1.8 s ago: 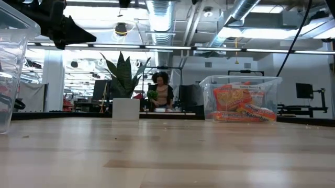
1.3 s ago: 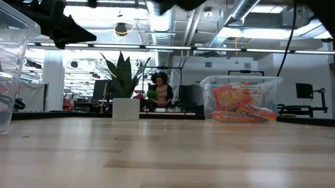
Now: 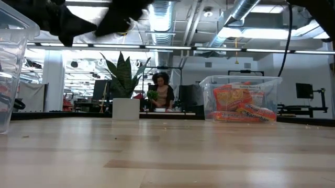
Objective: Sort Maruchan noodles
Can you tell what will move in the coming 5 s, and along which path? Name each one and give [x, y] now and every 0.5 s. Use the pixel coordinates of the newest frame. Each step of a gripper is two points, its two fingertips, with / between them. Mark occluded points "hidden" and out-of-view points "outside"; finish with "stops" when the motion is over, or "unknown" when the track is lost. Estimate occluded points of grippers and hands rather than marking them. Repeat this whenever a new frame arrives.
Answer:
robot's left gripper: [96, 32]/[96, 32] [95, 26]/[95, 26] [89, 39]/[89, 39] [88, 37]/[88, 37] [88, 42]/[88, 42] [85, 58]/[85, 58] [86, 60]/[86, 60] [84, 45]/[84, 45] stops
robot's right gripper: [68, 13]/[71, 24] [167, 62]/[167, 62] [210, 34]/[210, 34] [241, 43]/[241, 44] [251, 61]/[251, 61] [261, 57]/[261, 57] [263, 56]/[262, 57] [263, 56]/[262, 57] [279, 34]/[277, 36] stops

